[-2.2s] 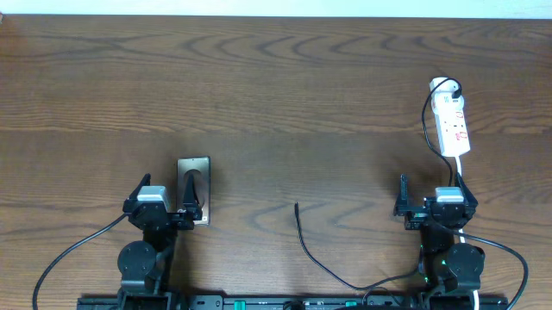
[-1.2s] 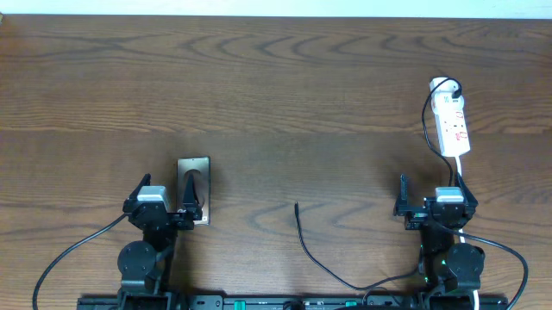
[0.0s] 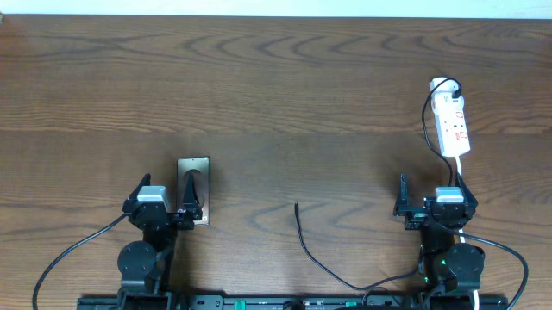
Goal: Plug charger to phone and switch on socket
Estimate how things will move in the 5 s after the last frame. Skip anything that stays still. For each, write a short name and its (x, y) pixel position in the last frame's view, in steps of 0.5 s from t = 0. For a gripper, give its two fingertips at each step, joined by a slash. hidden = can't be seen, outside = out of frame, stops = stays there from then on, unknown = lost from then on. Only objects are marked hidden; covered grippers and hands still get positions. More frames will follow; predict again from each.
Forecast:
robot's left gripper: (151, 176)/(191, 176) (151, 176)/(191, 176) (151, 176)/(191, 176) (151, 176)/(191, 176) (156, 181)/(194, 181) (145, 141)/(188, 143) (154, 141)/(194, 143) (160, 155)/(200, 158) (160, 166)/(203, 168) (169, 187)/(209, 188) (171, 193)/(211, 193)

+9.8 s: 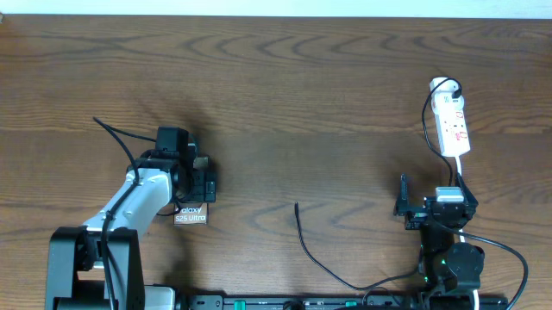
Galaxy smartphone: (191, 190) (191, 190) (191, 190) (190, 190) (190, 189) (189, 189) (189, 189) (188, 185) (186, 178) (207, 159) (228, 141)
robot's left gripper: (170, 193)/(209, 193) (170, 193)/(209, 193) (170, 192)/(209, 193) (173, 192)/(207, 193) (175, 191)/(205, 193) (175, 191)/(205, 193) (175, 191)/(205, 192) (175, 186)/(205, 187) (171, 179)/(202, 180) (177, 176)/(207, 176) (214, 151)/(239, 147)

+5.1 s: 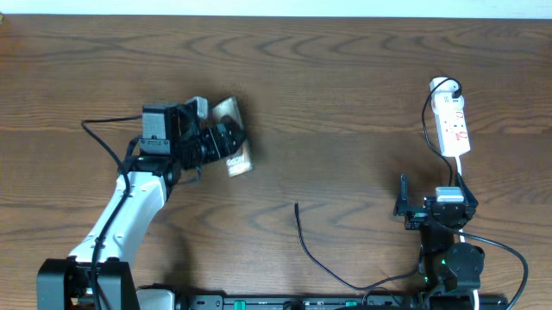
Galaxy smartphone: (232, 137) (241, 121) (250, 105) (254, 109) (254, 109) (254, 109) (254, 109) (254, 109) (254, 109) (252, 108) (245, 114)
robot's left gripper: (222, 144)/(244, 137) (244, 116)/(249, 94) (253, 119)/(246, 86) (257, 124)/(249, 89) (258, 124)/(249, 89) (258, 124)/(249, 90) (258, 124)/(249, 90) (258, 124)/(249, 90) (258, 124)/(249, 90) (257, 124)/(250, 90) (246, 125)/(247, 96)

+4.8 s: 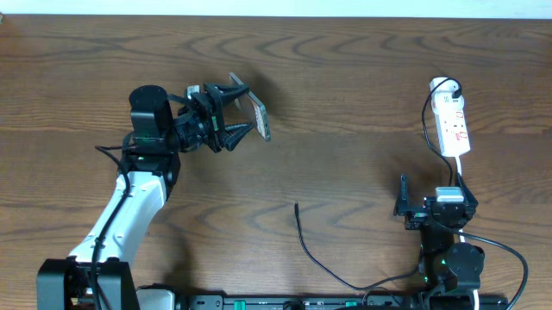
Galaxy smartphone: (250, 107) (238, 125) (229, 137) (227, 137) (232, 137) (241, 138) (251, 138) (260, 136) (269, 129) (270, 130) (299, 115)
robot's left gripper: (252, 120)/(248, 89) (237, 138)/(241, 110) (227, 149)/(234, 121) (225, 149)/(233, 121) (225, 148)/(231, 120) (238, 152)/(243, 122) (251, 151)/(257, 121) (261, 147)/(262, 116) (271, 144)/(272, 113) (271, 146)/(272, 110) (276, 141)/(279, 105)
robot's right gripper: (404, 176)/(454, 175) (404, 176)/(454, 175) (405, 175)/(455, 174) (397, 168)/(438, 167) (364, 117)/(394, 114) (303, 118)/(318, 112) (270, 140)/(291, 128) (260, 143)/(285, 130) (270, 136)/(279, 133) (275, 135)/(275, 134) (302, 117)/(303, 117)

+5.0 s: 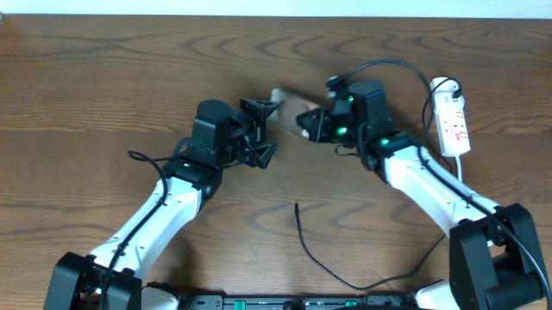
Galaxy smartphone: (299, 115) (287, 110) (273, 108) (256, 114) (252, 113) (250, 113) (185, 103) (174, 115) stops
robot's left gripper: (276, 141)/(279, 105) (258, 131)/(260, 96) (246, 125)/(247, 90) (249, 117)/(249, 86) (249, 103)/(249, 99) (245, 101)/(245, 100) (183, 87)/(183, 86) (178, 95)/(178, 94) stops
robot's right gripper: (302, 117)/(303, 117) (305, 113)/(305, 114) (272, 111)/(273, 111) (256, 115)/(256, 115) (254, 115)/(254, 116) (250, 101)/(251, 127) (270, 80)/(276, 104) (264, 142)/(302, 149) (273, 193)/(315, 194) (276, 209)/(316, 212) (282, 219)/(306, 220)

